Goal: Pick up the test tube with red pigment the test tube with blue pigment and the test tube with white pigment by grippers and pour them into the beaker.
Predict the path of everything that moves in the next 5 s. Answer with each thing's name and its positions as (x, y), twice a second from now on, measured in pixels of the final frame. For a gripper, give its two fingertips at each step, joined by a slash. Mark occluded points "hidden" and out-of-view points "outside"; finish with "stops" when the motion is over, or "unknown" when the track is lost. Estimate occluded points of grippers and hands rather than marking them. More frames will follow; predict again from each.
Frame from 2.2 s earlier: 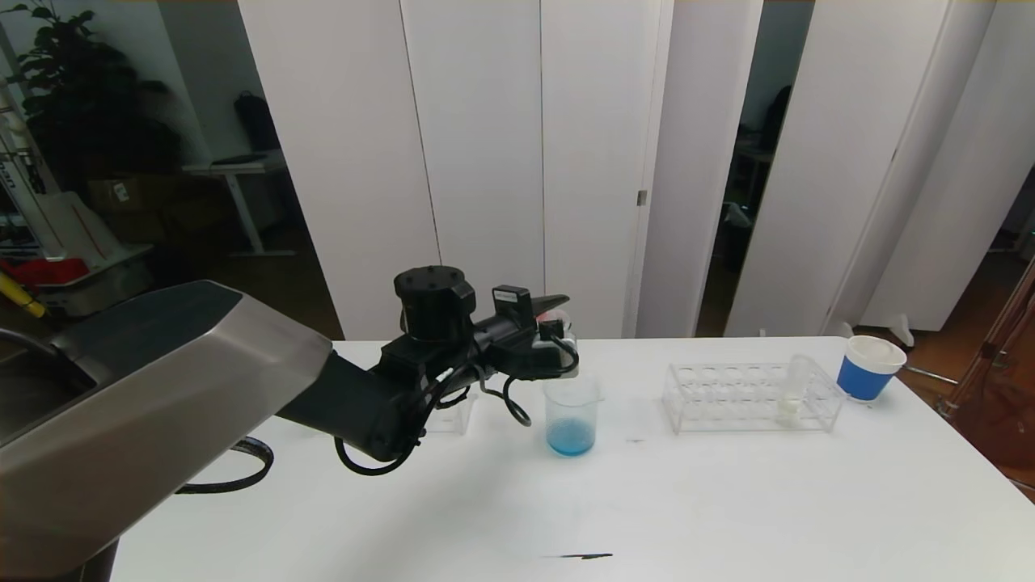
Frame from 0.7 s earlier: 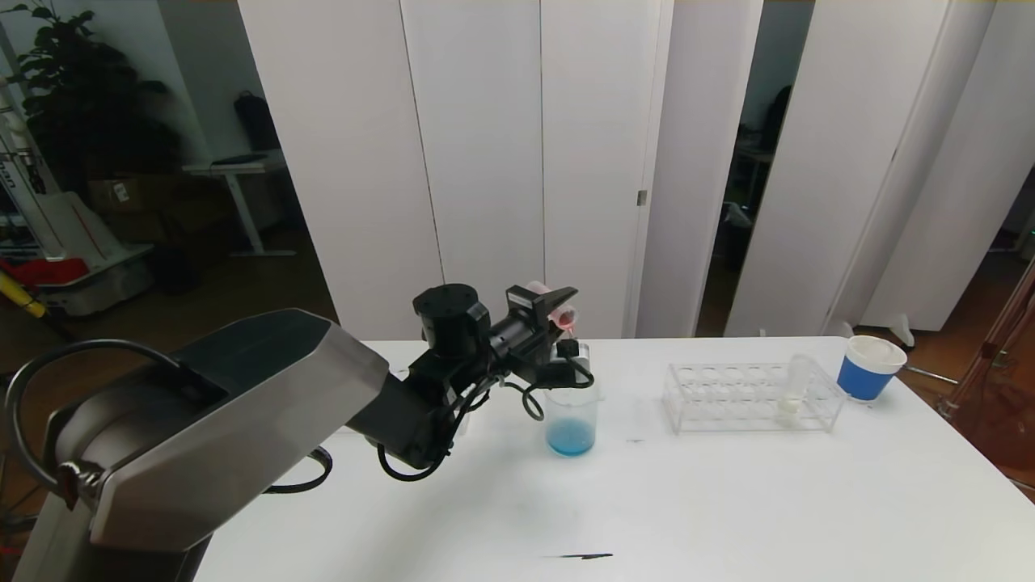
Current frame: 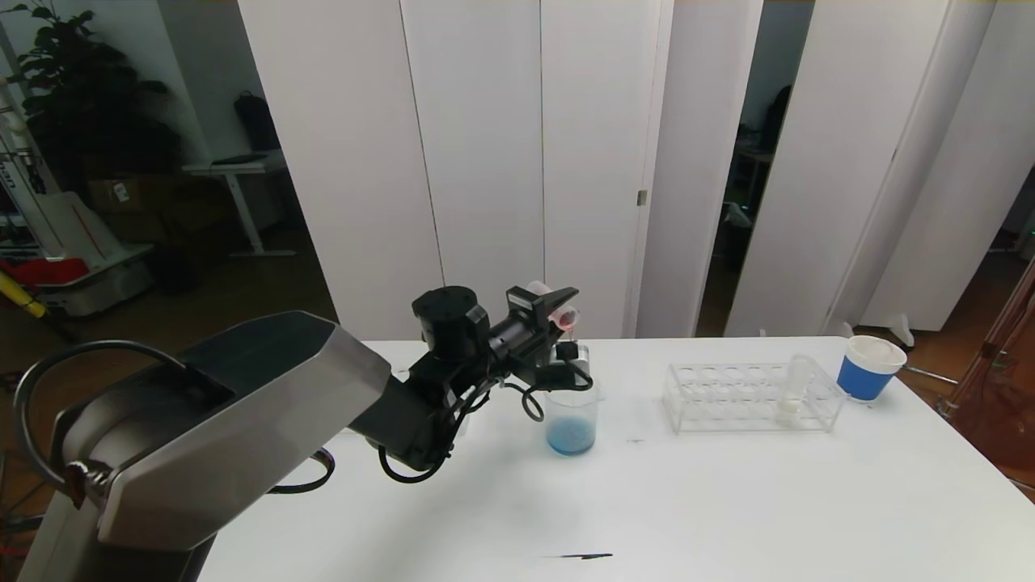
test tube with red pigment: (551, 304) (551, 306) (551, 309) (557, 306) (562, 308) (565, 308) (566, 309) (564, 308) (561, 306) (535, 288) (490, 288)
left gripper: (579, 289)/(574, 318) (579, 293)/(574, 322) (579, 296)/(574, 325) (584, 295)/(581, 322) (590, 296)/(588, 320) (592, 296)/(591, 320) (593, 296)/(592, 320) (592, 296)/(590, 320) (588, 294)/(588, 318) (554, 267)/(560, 291) (492, 265)/(510, 283)

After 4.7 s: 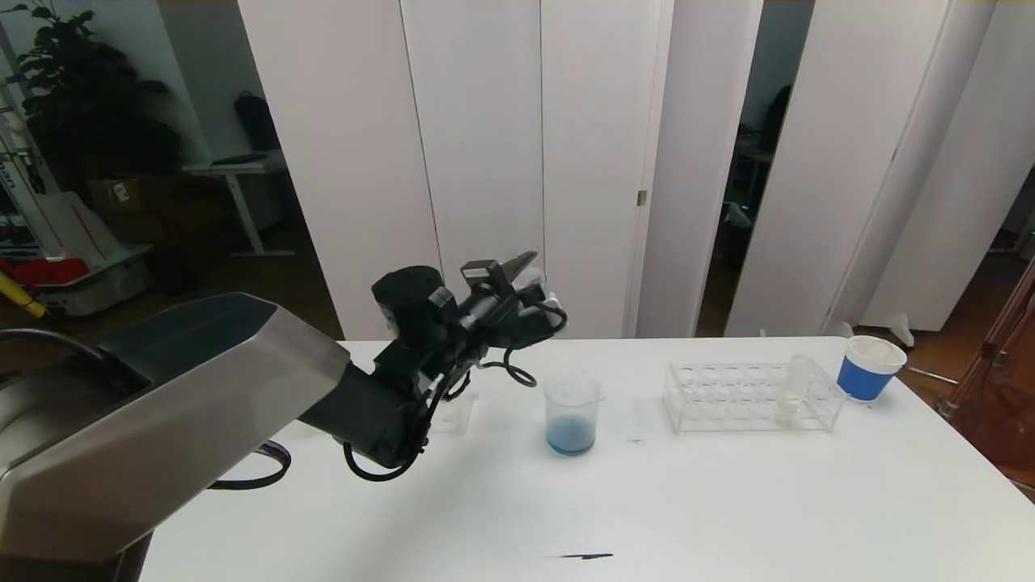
test tube with red pigment: (521, 278) (475, 293) (422, 314) (373, 325) (313, 287) (282, 285) (277, 320) (279, 349) (281, 361) stops
left gripper: (535, 252)/(545, 276) (470, 272)/(492, 286) (411, 297)/(437, 302) (359, 311)/(387, 311) (298, 271)/(324, 271) (268, 266)/(293, 266) (264, 299)/(289, 299) (266, 327)/(292, 327) (267, 338)/(294, 338) (262, 341)/(297, 340) (246, 334)/(313, 331)

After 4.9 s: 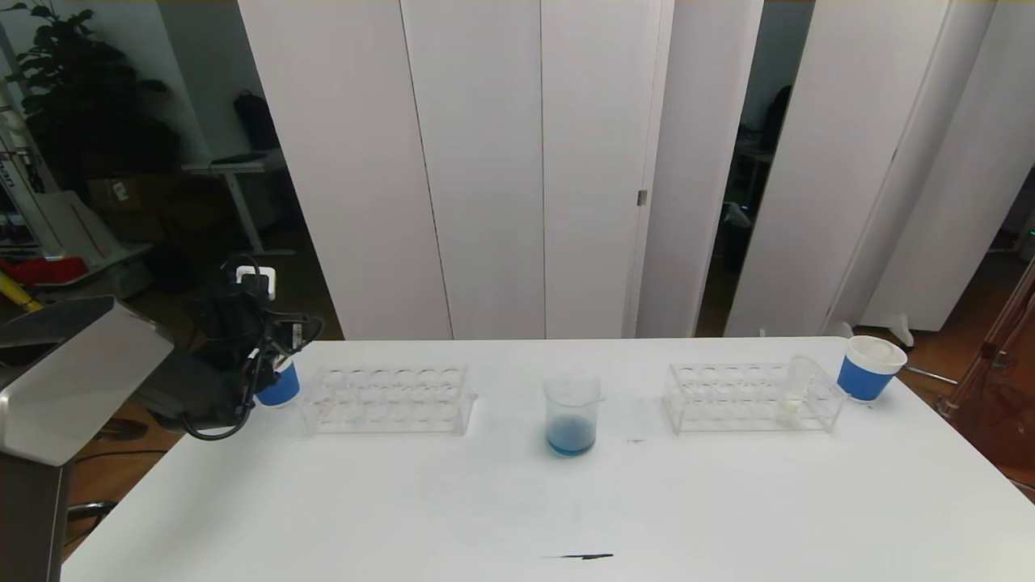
left gripper: (247, 338)/(314, 335) (237, 311)/(309, 307) (199, 289)/(273, 286) (129, 320)/(231, 325) (25, 422)/(152, 434) (0, 542)/(92, 551) outside outside outside outside outside

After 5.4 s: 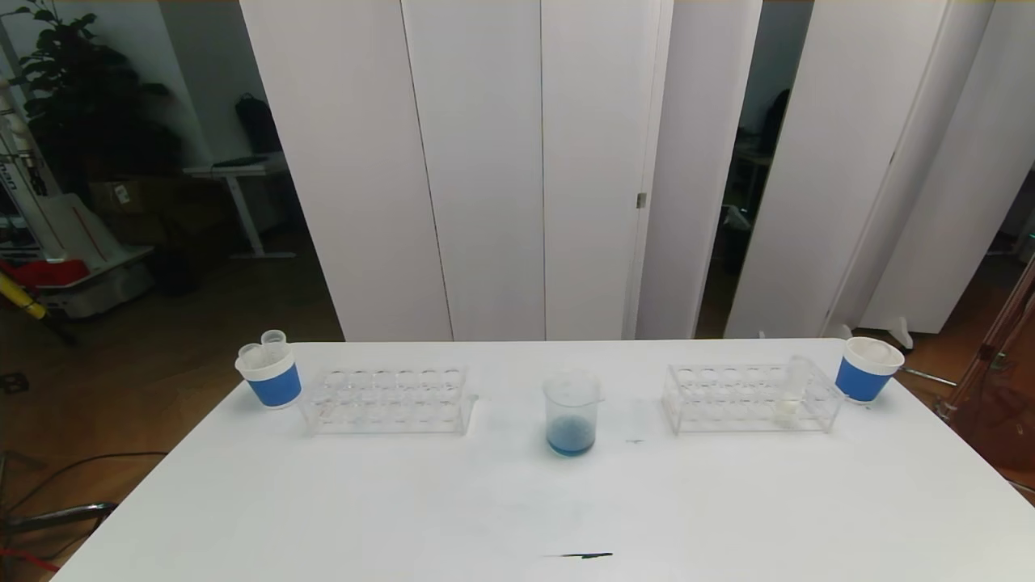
right gripper: outside outside (962, 223)/(1033, 225) (895, 301)/(977, 302) (831, 377)/(910, 373) (805, 374)/(882, 371) (778, 372)/(853, 369) (756, 370)/(829, 367) (759, 370)/(824, 367) (774, 370)/(814, 368) (779, 370)/(810, 369)

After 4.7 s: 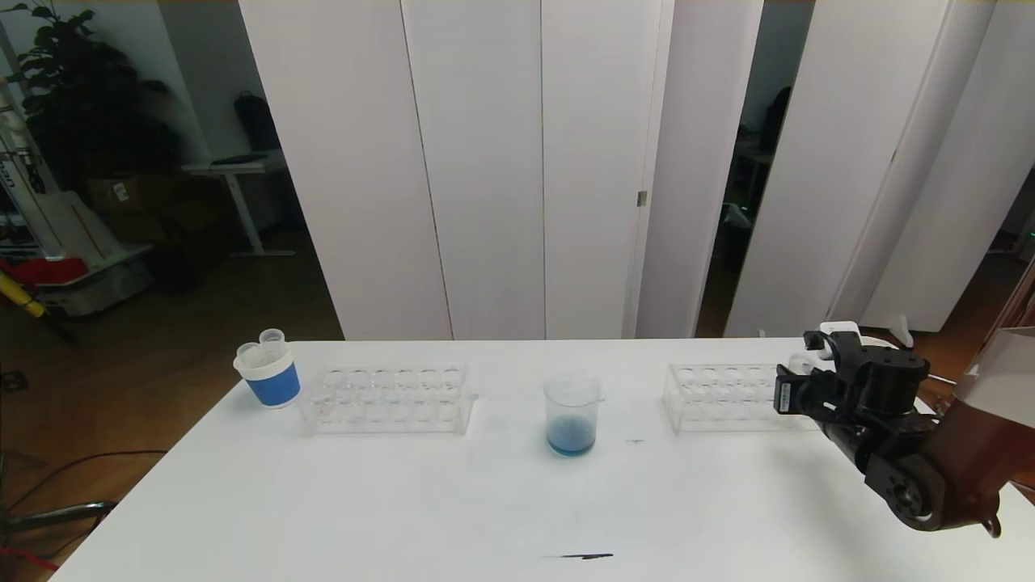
test tube with white pigment: (794, 390) (795, 387) (810, 349) (806, 260) (763, 209) (704, 247) (657, 274) (622, 285) (611, 285) (600, 290) (588, 298)
right gripper: (779, 370)/(810, 369) (780, 368)/(811, 366) (794, 330)/(826, 328) (790, 237)/(824, 235) (745, 186)/(778, 181) (684, 230)/(712, 220) (636, 264)/(662, 248) (600, 281)/(620, 260) (589, 289)/(600, 265) (579, 300)/(584, 274) (570, 312)/(571, 286)

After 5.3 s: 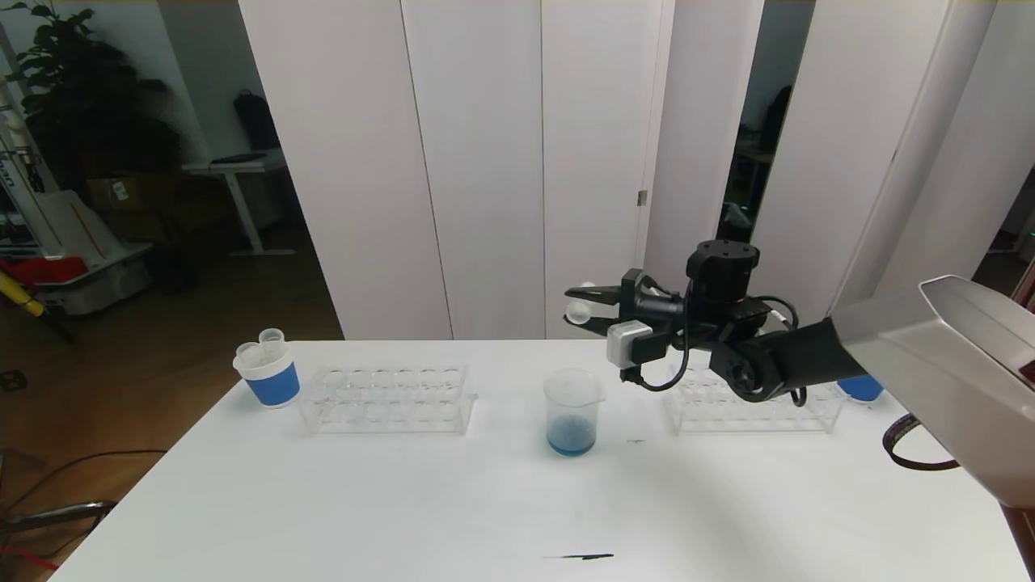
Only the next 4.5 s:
test tube with white pigment: (582, 302) (582, 298) (579, 297) (580, 287) (580, 276) (577, 269) (574, 264) (577, 252) (593, 218) (619, 200)
right gripper: (564, 318)/(564, 293) (564, 312)/(563, 288) (562, 312)/(560, 289) (562, 301)/(560, 279) (562, 292)/(560, 270) (560, 285)/(558, 264) (556, 281)/(554, 260) (559, 266)/(556, 243) (568, 222)/(578, 197) (595, 194)/(618, 179)

